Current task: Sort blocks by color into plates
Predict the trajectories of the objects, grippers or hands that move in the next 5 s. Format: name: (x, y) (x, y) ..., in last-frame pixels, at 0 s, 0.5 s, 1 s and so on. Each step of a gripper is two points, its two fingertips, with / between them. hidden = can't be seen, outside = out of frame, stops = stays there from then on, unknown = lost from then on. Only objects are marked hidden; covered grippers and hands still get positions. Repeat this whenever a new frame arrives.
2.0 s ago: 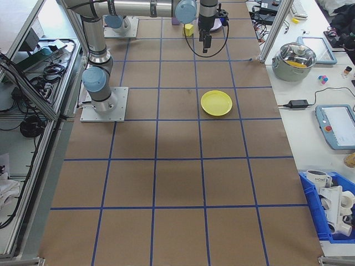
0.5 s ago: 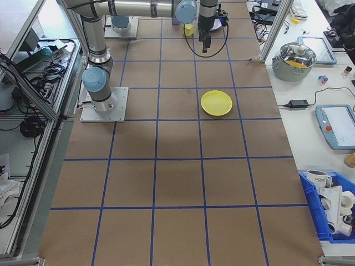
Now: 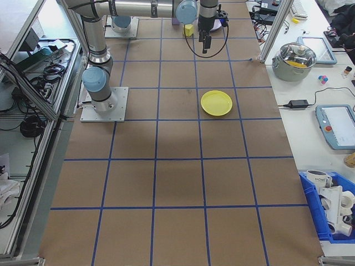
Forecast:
purple block: (176, 20) (176, 20) (176, 20) (176, 20) (176, 20) hidden hidden hidden hidden (214, 19) (214, 19)
left gripper: (177, 15)/(177, 8) (177, 16)/(177, 10) (177, 18)/(177, 12) (177, 19)/(177, 14) (177, 18)/(177, 13) (179, 14)/(179, 9) (182, 10)/(182, 5) (202, 12)/(202, 7) (211, 15)/(211, 10) (213, 19)/(212, 14) (211, 14)/(210, 6)

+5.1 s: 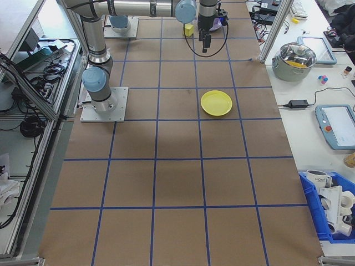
yellow block: (189, 30) (189, 30) (189, 30) (189, 30) (189, 30) (189, 29) (187, 33) (184, 41) (181, 48) (183, 54) (185, 61)
left gripper: (210, 13)/(210, 6) (194, 16)/(194, 7) (189, 20)/(189, 12) (187, 25)/(189, 17) (187, 29)/(189, 21) (188, 30)/(189, 23) (187, 35)/(189, 28) (185, 43)/(187, 35) (183, 51)/(184, 43) (185, 55)/(186, 46) (187, 58)/(187, 48)

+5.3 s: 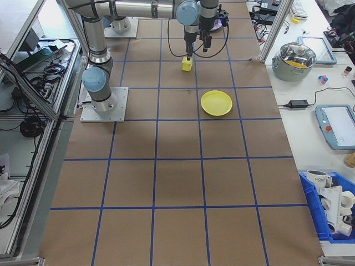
yellow block: (187, 64) (187, 64) (187, 64) (187, 64) (187, 64) (187, 64) (187, 64) (187, 64) (189, 63) (196, 65) (212, 71)
right gripper: (205, 52)/(201, 40) (203, 53)/(200, 42) (199, 55)/(198, 44) (192, 57)/(193, 47) (192, 61)/(193, 51) (191, 64)/(192, 54) (189, 67)/(191, 57) (188, 70)/(190, 60) (191, 69)/(192, 59) (199, 69)/(199, 61) (217, 74)/(215, 66)

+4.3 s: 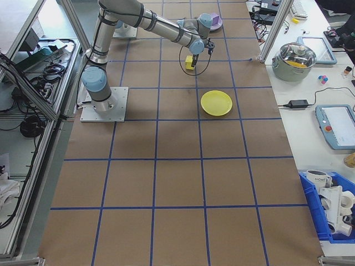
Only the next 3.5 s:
yellow block: (190, 63) (207, 69) (218, 77) (218, 90) (218, 102) stops
right gripper: (193, 67)/(194, 59) (211, 72)/(210, 64) (224, 79)/(221, 71) (224, 91)/(220, 83) (224, 101)/(218, 93) (216, 85)/(211, 76) (207, 69)/(203, 58) (199, 54)/(196, 43)

